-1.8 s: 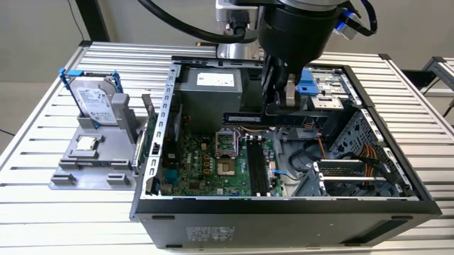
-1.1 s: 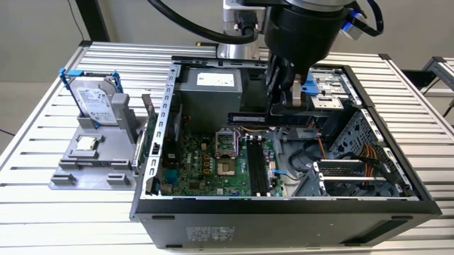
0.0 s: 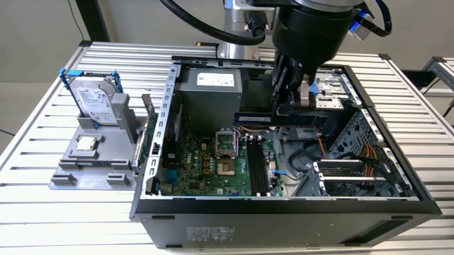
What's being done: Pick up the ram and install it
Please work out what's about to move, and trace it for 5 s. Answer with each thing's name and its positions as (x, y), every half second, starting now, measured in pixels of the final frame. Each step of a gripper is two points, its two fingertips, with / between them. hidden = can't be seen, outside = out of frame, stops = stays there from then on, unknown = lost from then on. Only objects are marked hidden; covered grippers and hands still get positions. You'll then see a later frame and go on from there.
RAM stick: (275, 120) (278, 120) (282, 120) (285, 119) (289, 119) (293, 119) (296, 119) stops
gripper: (277, 119)/(277, 119) (280, 119)/(280, 119) (284, 119)/(284, 119) (288, 119)/(288, 119) (292, 119)/(292, 119) (294, 119)/(294, 119) (298, 119)/(298, 119) stops

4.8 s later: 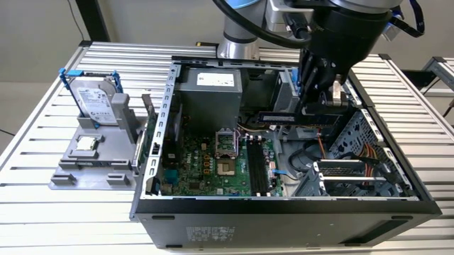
RAM stick: (299, 118) (298, 117) (297, 116) (297, 115) (296, 115) (295, 114) (295, 113) (294, 112) (294, 112) (293, 110) (292, 109)
gripper: (300, 118)/(300, 118) (299, 117)/(299, 117) (299, 116)/(299, 116) (298, 115)/(298, 115) (297, 114)/(297, 114) (296, 113)/(296, 113) (295, 112)/(295, 112) (295, 112)/(295, 112) (294, 111)/(294, 111) stops

